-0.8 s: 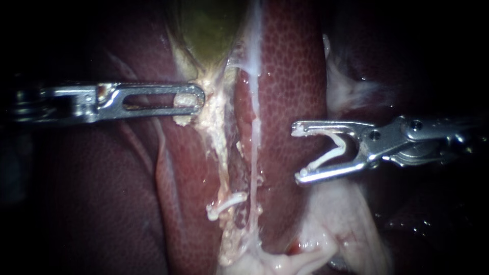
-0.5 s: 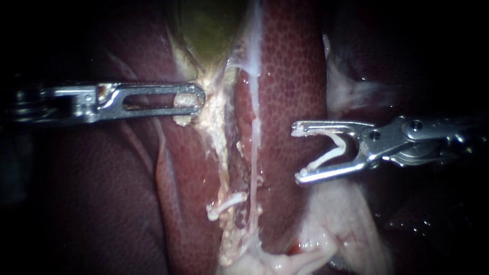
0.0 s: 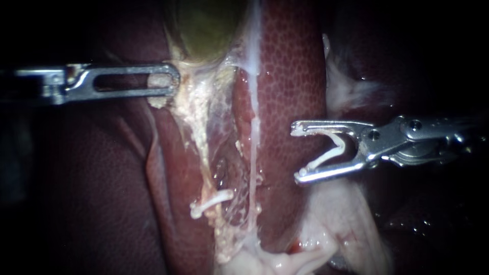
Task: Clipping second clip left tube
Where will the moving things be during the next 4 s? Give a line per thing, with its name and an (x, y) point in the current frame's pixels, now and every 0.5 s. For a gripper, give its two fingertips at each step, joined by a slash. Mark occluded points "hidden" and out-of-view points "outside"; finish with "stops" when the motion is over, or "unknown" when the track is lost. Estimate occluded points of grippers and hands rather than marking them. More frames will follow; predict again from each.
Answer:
white surgical clip: (322, 149) (314, 151) (289, 159) (247, 172) (223, 180) (212, 191) (205, 199) (201, 203) (196, 206)
closed white surgical clip: (211, 203) (206, 201) (202, 200) (202, 200) (201, 201) (198, 202) stops
pale duct with fatty tissue: (204, 157) (197, 155) (193, 154) stops
left gripper: (179, 79)/(177, 85) (169, 75)/(167, 81) (162, 73)/(161, 79) (162, 74)/(161, 80) (163, 74)/(161, 80) stops
right gripper: (291, 126)/(295, 180) (283, 128)/(287, 182) (260, 137)/(264, 189) (220, 151)/(223, 201) (199, 161)/(201, 209) (188, 171)/(190, 219) (179, 183)/(184, 227) (174, 193)/(177, 223) (169, 203)/(171, 219)

